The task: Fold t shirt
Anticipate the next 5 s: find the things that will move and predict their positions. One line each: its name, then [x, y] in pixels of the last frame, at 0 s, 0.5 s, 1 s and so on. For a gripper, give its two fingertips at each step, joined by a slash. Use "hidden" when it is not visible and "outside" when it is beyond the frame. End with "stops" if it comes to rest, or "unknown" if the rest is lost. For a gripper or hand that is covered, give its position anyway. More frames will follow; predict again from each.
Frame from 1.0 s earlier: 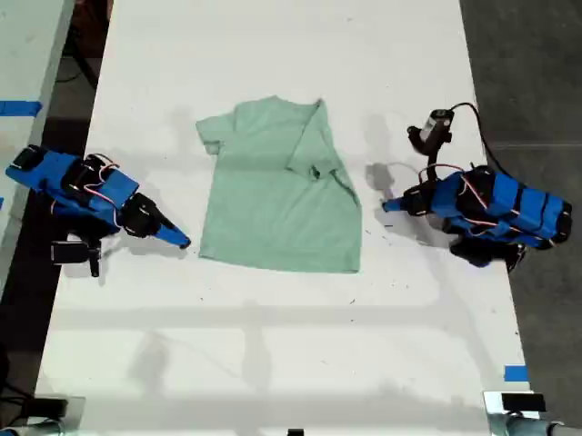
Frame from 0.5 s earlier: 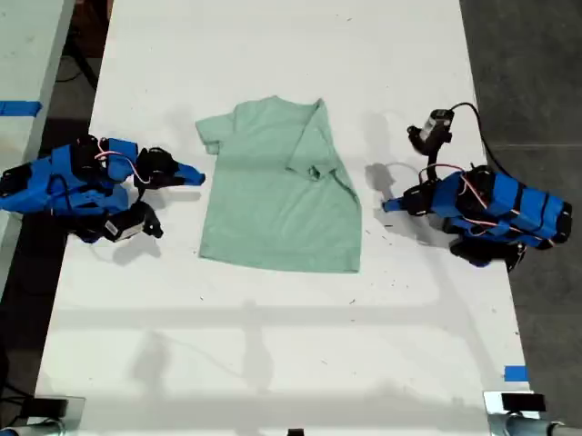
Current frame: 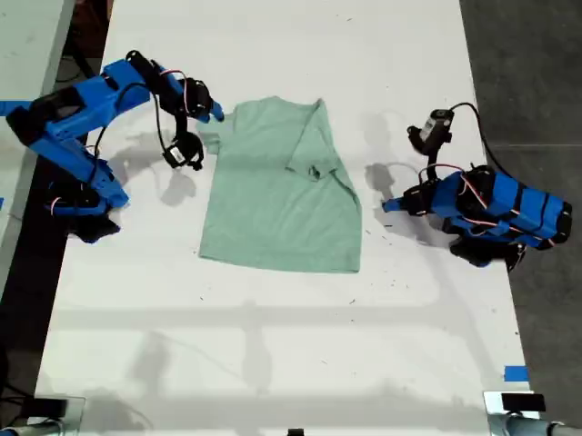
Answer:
robot's left gripper: [216, 108]/[222, 107] [213, 112]/[224, 111] [206, 97]/[216, 95] [203, 123]/[205, 123] [207, 79]/[207, 79] [267, 117]/[268, 117] [241, 77]/[250, 75] [179, 137]/[179, 137] [201, 201]/[202, 201] [201, 181]/[202, 181] [199, 173]/[200, 173]

